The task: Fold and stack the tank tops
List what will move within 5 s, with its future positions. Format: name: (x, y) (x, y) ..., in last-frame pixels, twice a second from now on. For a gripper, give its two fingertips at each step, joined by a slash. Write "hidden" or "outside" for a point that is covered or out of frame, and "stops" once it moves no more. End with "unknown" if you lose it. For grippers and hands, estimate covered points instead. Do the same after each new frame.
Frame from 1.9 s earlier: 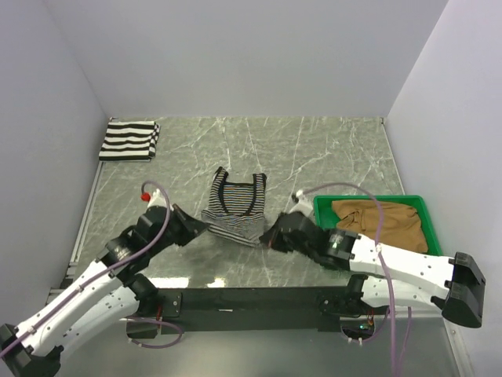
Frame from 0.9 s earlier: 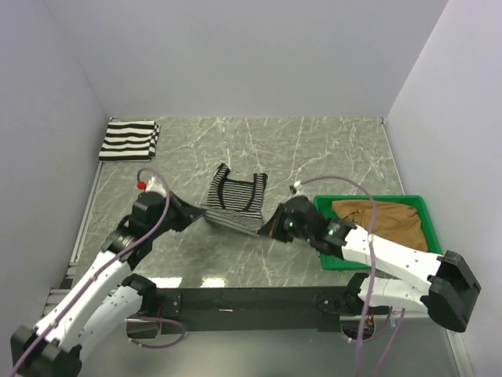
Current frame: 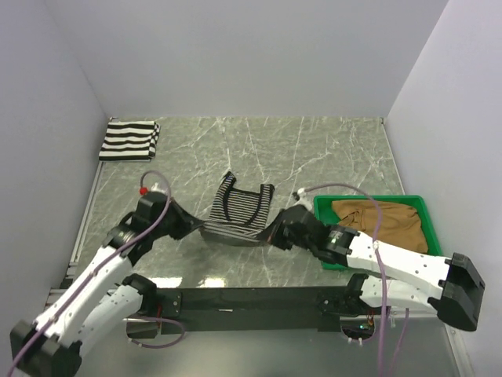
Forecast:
thin-striped black and white tank top: (237, 214) (239, 199) (242, 195) (242, 195) (251, 192) (251, 187) (242, 180) (219, 163) (195, 145) (172, 135) (152, 129)
robot's left gripper: (202, 223)/(202, 223) (224, 171)/(224, 171) (219, 161)/(229, 151) (211, 184)/(220, 177) (206, 188)/(222, 178) (218, 196)/(232, 185) (227, 194)/(239, 185) (227, 181)/(227, 181) (180, 144)/(180, 144) (151, 127)/(151, 127) (135, 119)/(135, 119)
robot's right gripper: (258, 236)/(258, 236) (270, 195)/(270, 195) (276, 175)/(282, 180) (247, 193)/(254, 195) (262, 198)/(269, 200) (263, 188)/(269, 190) (263, 188)/(269, 190) (259, 185)/(269, 188) (264, 173)/(275, 176) (264, 181)/(274, 184) (264, 181)/(274, 184)

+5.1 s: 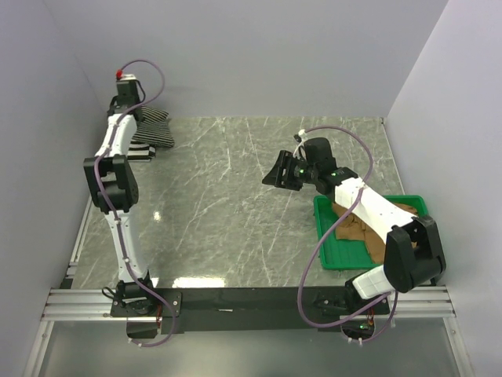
thin-striped black and white tank top: (148, 128) (136, 130) stops
brown tank top: (381, 228) (381, 228) (381, 228) (381, 228) (381, 228) (372, 213) (345, 159) (301, 190) (260, 208) (237, 198) (237, 198)
robot's left gripper: (130, 119)/(130, 119) (106, 125)/(116, 121) (109, 131)/(122, 120) (219, 146)/(235, 141) (236, 177)/(252, 175) (237, 178)/(252, 176) (233, 167)/(248, 166) (208, 149)/(223, 147) (194, 157)/(213, 152) (197, 206)/(210, 202) (218, 241)/(231, 239)
robot's right gripper: (263, 181)/(273, 184) (259, 184)/(270, 187) (275, 179)/(288, 183) (340, 192)/(355, 208) (343, 212)/(355, 228) (349, 220)/(349, 220) (380, 136)/(380, 136) (312, 146)/(312, 146) (243, 122)/(244, 122) (255, 160)/(265, 162) (248, 241)/(257, 239)

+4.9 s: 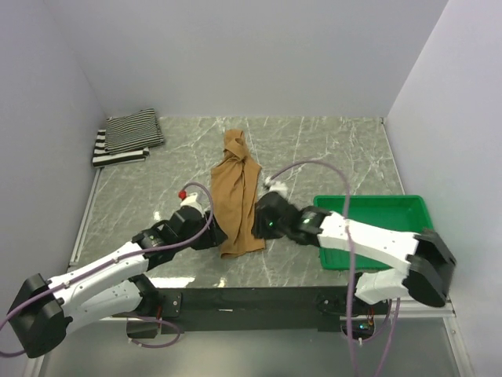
brown tank top: (237, 198) (237, 198) (237, 198) (238, 198) (241, 200) (242, 202) (243, 204) (244, 205) (244, 205) (243, 199) (236, 174)
robot's left gripper: (214, 239)/(227, 236) (222, 245)/(232, 243) (223, 244)/(233, 243) (222, 247)/(234, 245) (221, 242)/(223, 242) (192, 217)/(193, 217) (191, 209)/(198, 207) (189, 236)/(200, 230) (199, 238)/(207, 233) (197, 211)/(197, 211) (149, 128)/(149, 128)
robot's right gripper: (252, 230)/(261, 230) (241, 244)/(248, 243) (246, 245)/(249, 244) (263, 236)/(263, 236) (286, 230)/(286, 230) (292, 221)/(292, 221) (298, 217)/(298, 217) (306, 215)/(306, 215) (307, 214)/(307, 214) (304, 204)/(304, 204) (324, 132)/(324, 132)

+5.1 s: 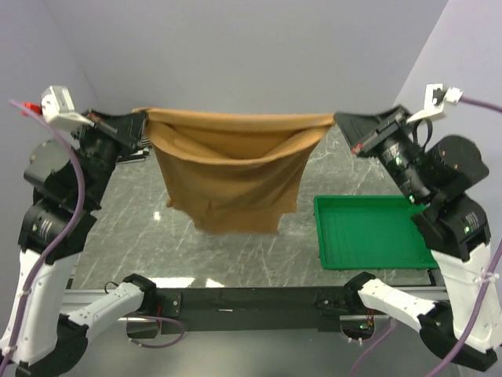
brown tank top: (234, 167) (235, 163) (237, 159) (241, 168) (246, 179) stops
robot's left gripper: (146, 111)/(146, 111) (170, 65)/(170, 65) (172, 127)/(172, 127) (182, 221)/(189, 215) (181, 220)/(187, 215) (193, 224)/(196, 222) (202, 228)/(205, 227) (198, 209)/(199, 209) (199, 220)/(202, 219) (194, 235)/(202, 231) (202, 230)/(203, 229)
robot's right gripper: (332, 110)/(332, 110) (286, 68)/(286, 68) (296, 148)/(296, 148) (299, 218)/(299, 218) (304, 208)/(304, 208) (309, 202)/(309, 202) stops

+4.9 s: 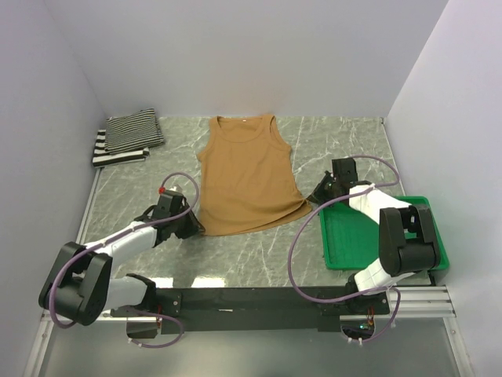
robot's left gripper: (201, 230)/(204, 229) (191, 214)/(191, 214) (197, 209)/(199, 209) (194, 226)/(202, 222) (198, 227)/(200, 226) (206, 216)/(207, 216) (207, 220)/(211, 218) (203, 210)/(207, 208) (199, 225)/(203, 219) (200, 227)/(204, 222) (204, 228)/(207, 223)
robot's right gripper: (309, 198)/(309, 198) (308, 196)/(308, 196) (300, 207)/(300, 207) (304, 221)/(304, 221) (305, 220)/(305, 220) stops

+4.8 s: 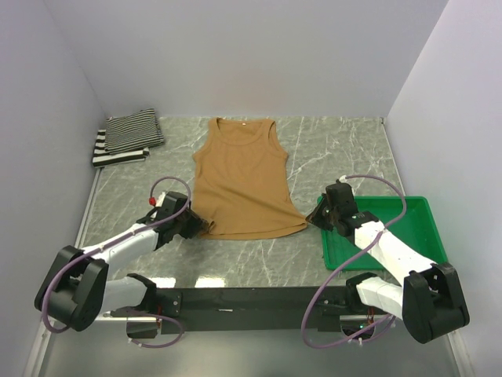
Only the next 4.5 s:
brown tank top: (243, 181) (243, 181) (240, 179) (236, 176) (237, 191) (235, 161) (234, 109) (243, 176) (243, 181) (245, 184)
robot's left gripper: (202, 227)/(206, 222) (204, 226)/(204, 226) (184, 218)/(184, 218) (157, 173)/(157, 173) (125, 113)/(125, 113) (175, 77)/(175, 77) (159, 75)/(159, 75) (187, 213)/(187, 213) (180, 219)/(180, 219) (179, 220)/(179, 220)
robot's right gripper: (308, 218)/(308, 218) (308, 218)/(308, 218) (308, 219)/(308, 219) (312, 186)/(312, 186) (358, 133)/(358, 133) (304, 86)/(304, 86) (303, 97)/(303, 97) (299, 222)/(299, 222) (304, 227)/(304, 227) (312, 230)/(312, 230)

